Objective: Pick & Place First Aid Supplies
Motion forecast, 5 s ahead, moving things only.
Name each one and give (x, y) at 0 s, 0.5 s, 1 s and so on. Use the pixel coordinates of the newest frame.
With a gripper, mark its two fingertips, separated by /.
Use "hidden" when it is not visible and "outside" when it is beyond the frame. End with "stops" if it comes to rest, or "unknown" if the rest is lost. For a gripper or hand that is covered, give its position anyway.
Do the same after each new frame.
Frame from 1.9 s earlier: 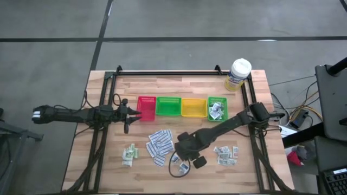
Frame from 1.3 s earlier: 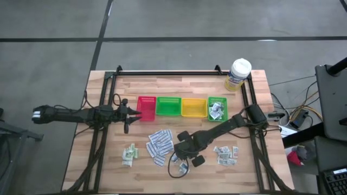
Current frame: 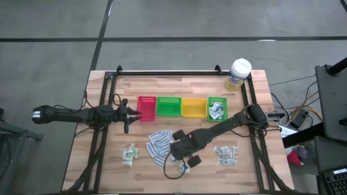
robot's right gripper: (181, 152)/(181, 152) (183, 132)/(183, 132) (195, 115)/(195, 115) (213, 103)/(213, 103) (220, 104)/(220, 104) (216, 106)/(216, 106) (213, 108)/(213, 108) (213, 108)/(214, 108) (208, 109)/(211, 107) (202, 112)/(204, 110) (203, 123)/(204, 121)

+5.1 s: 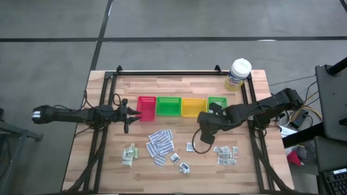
robot's right gripper: (202, 125)/(203, 122) (198, 137)/(198, 135) (195, 143)/(194, 141) (191, 147)/(189, 144) (189, 149)/(185, 146) (189, 149)/(185, 146) (189, 147)/(186, 144) (187, 146)/(187, 145) (186, 145)/(186, 145) (184, 136)/(184, 136) (184, 139)/(184, 139)

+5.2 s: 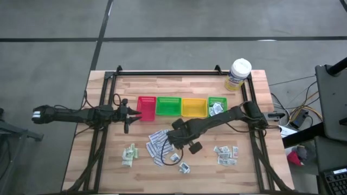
robot's right gripper: (184, 139)/(184, 139) (185, 140)/(184, 138) (184, 139)/(182, 136) (185, 139)/(183, 136) (184, 137)/(184, 137) (185, 130)/(185, 130) (189, 116)/(189, 116) (203, 104)/(203, 104) (213, 102)/(213, 102) (221, 100)/(221, 100) (220, 103)/(220, 103)

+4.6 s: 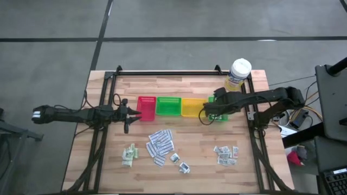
robot's right gripper: (221, 101)/(221, 101) (220, 104)/(220, 104) (217, 103)/(217, 103) (216, 103)/(217, 103) (213, 103)/(216, 102) (206, 111)/(208, 109) (199, 126)/(200, 124) (194, 143)/(193, 141) (190, 154)/(190, 152) (188, 164)/(187, 162) (184, 169)/(183, 167)

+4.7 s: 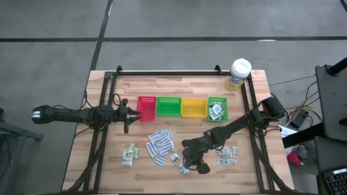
robot's right gripper: (186, 167)/(185, 166) (185, 169)/(184, 167) (185, 168)/(184, 166) (184, 169)/(183, 167) (185, 168)/(184, 167) (184, 166)/(183, 165) (182, 167)/(182, 165) (184, 160)/(184, 158) (192, 148)/(191, 146) (191, 151)/(191, 149) (190, 153)/(191, 148)

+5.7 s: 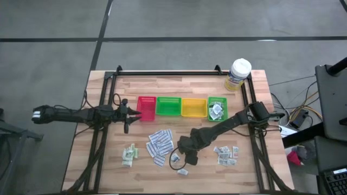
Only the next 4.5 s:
robot's right gripper: (189, 152)/(190, 148) (190, 150)/(190, 150) (190, 146)/(190, 146) (206, 119)/(206, 119) (213, 101)/(213, 101) (219, 98)/(219, 98) (218, 104)/(218, 104) (218, 107)/(218, 107) stops

